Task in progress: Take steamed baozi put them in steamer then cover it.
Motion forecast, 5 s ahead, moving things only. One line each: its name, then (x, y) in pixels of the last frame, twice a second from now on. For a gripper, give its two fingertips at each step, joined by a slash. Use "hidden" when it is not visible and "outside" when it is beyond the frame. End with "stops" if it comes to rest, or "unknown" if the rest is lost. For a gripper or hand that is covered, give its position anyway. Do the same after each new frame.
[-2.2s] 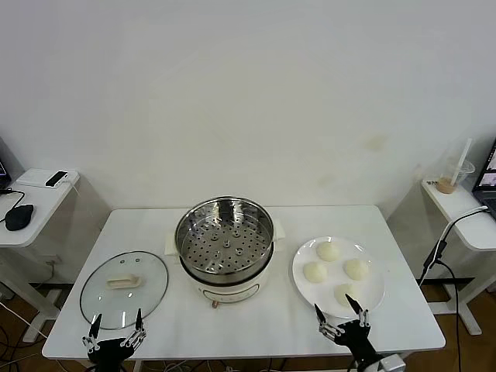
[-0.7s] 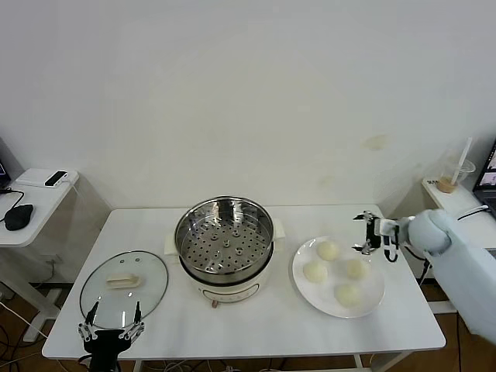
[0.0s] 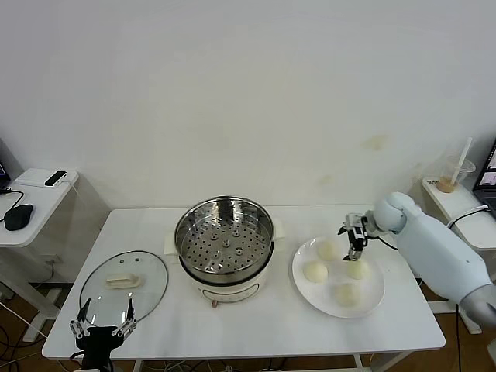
white baozi: (328, 251) (328, 251) (328, 251) (329, 251) (331, 246) (328, 224) (296, 208) (251, 205) (231, 207) (227, 212) (223, 218)
robot's left gripper: (93, 299)/(132, 299) (90, 299)/(129, 299) (88, 300)/(128, 300) (87, 300)/(127, 300) (87, 299)/(127, 299) (91, 299)/(130, 299) (87, 298)/(126, 298) (78, 301)/(118, 299) (75, 304)/(115, 302) (72, 302)/(112, 300) (71, 301)/(112, 298)
robot's right gripper: (337, 236)/(340, 260) (330, 238)/(333, 262) (328, 241)/(331, 261) (330, 244)/(333, 261) (333, 239)/(336, 255) (325, 207)/(329, 224) (282, 173)/(288, 192) (232, 193)/(243, 209) (217, 206)/(232, 218) (215, 211)/(232, 220) (214, 203)/(237, 217)

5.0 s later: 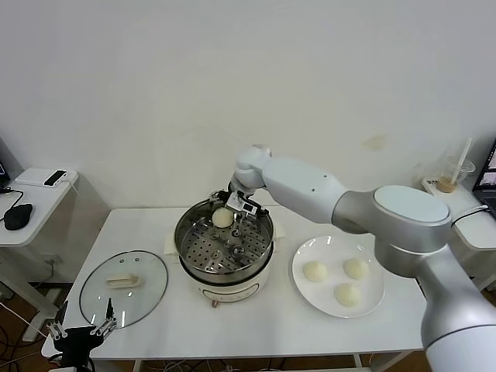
white baozi: (315, 271) (315, 271) (315, 271) (315, 271) (315, 271) (315, 271) (315, 271) (302, 244) (290, 218) (277, 191) (220, 210)
robot's left gripper: (71, 301)/(112, 298) (72, 294)/(113, 293) (74, 284)/(115, 284) (75, 284)/(116, 284) (72, 286)/(113, 286) (70, 286)/(111, 286) (69, 287)/(110, 287) (69, 285)/(110, 285) (72, 280)/(113, 281) (69, 278)/(110, 279) (64, 274)/(106, 275)
robot's right gripper: (214, 203)/(237, 217) (247, 178)/(263, 202) (311, 204)/(321, 232) (324, 245)/(332, 272) (319, 257)/(326, 283) (315, 260)/(322, 285) (317, 263)/(321, 280) (321, 250)/(324, 265) (319, 205)/(322, 222) (264, 185)/(267, 203) (215, 205)/(217, 223)

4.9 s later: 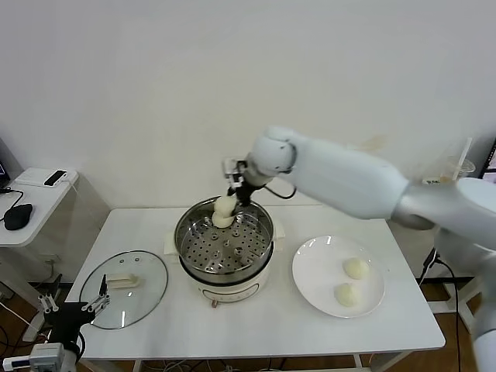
white baozi: (226, 206) (197, 226) (198, 236) stops
robot's right gripper: (222, 202)/(224, 219) (202, 220)/(202, 237) (203, 227)/(202, 244) (207, 220)/(207, 247) (244, 197)/(250, 224) (319, 214)/(327, 243) (355, 258)/(363, 287) (356, 276)/(364, 305) (349, 280)/(356, 307) (348, 285)/(354, 308) (349, 282)/(354, 299)

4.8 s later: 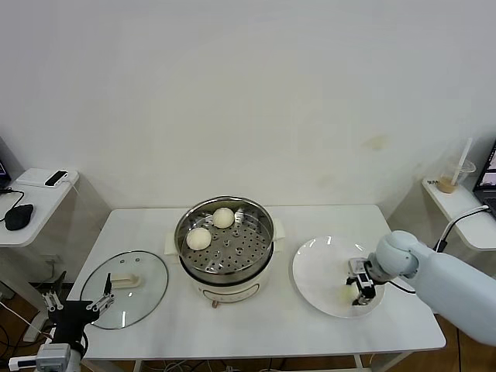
white baozi: (349, 294) (349, 276) (329, 227) (276, 203) (233, 227) (221, 250) (220, 255) stops
robot's left gripper: (69, 272)/(111, 274) (69, 270)/(111, 272) (68, 268)/(111, 271) (62, 272)/(105, 273) (55, 272)/(99, 273) (53, 273)/(97, 273) (52, 273)/(96, 273) (51, 272)/(96, 272) (54, 267)/(98, 268) (63, 264)/(106, 266) (71, 265)/(113, 268)
robot's right gripper: (348, 286)/(353, 303) (349, 266)/(353, 284) (328, 212)/(331, 230) (269, 190)/(274, 209) (224, 222)/(235, 239) (214, 245)/(228, 258) (213, 252)/(232, 263) (212, 239)/(237, 256) (242, 198)/(260, 223) (318, 201)/(327, 229) (364, 238)/(371, 266)

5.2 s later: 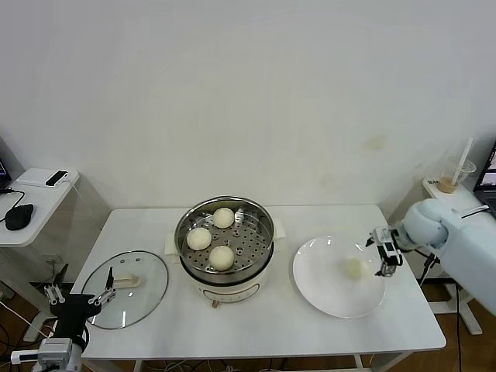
white baozi: (357, 269) (357, 269) (357, 269) (357, 269) (358, 267) (356, 246) (321, 205) (262, 202) (240, 220) (242, 231) (244, 233)
robot's right gripper: (368, 249)/(375, 276) (361, 257)/(367, 283) (359, 255)/(364, 280) (357, 259)/(361, 280) (358, 261)/(361, 277) (358, 238)/(361, 254) (319, 191)/(322, 209) (257, 196)/(260, 214) (244, 214)/(245, 231) (245, 224)/(246, 241) (248, 217)/(249, 242)

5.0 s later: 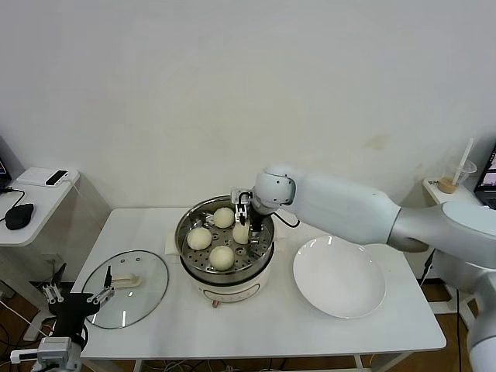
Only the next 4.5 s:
robot's left gripper: (69, 264)/(111, 267) (73, 263)/(115, 266) (84, 262)/(125, 266) (92, 266)/(128, 278) (115, 270)/(129, 289) (116, 269)/(122, 289) (116, 262)/(120, 282) (116, 255)/(120, 275) (117, 257)/(121, 271) (117, 262)/(118, 265)
robot's right gripper: (248, 216)/(249, 242) (249, 200)/(248, 228) (255, 186)/(243, 214) (319, 193)/(293, 212) (390, 242)/(357, 250) (409, 269)/(374, 275) (414, 279)/(379, 284) (414, 284)/(379, 289) (413, 285)/(378, 289) (408, 284)/(373, 289)

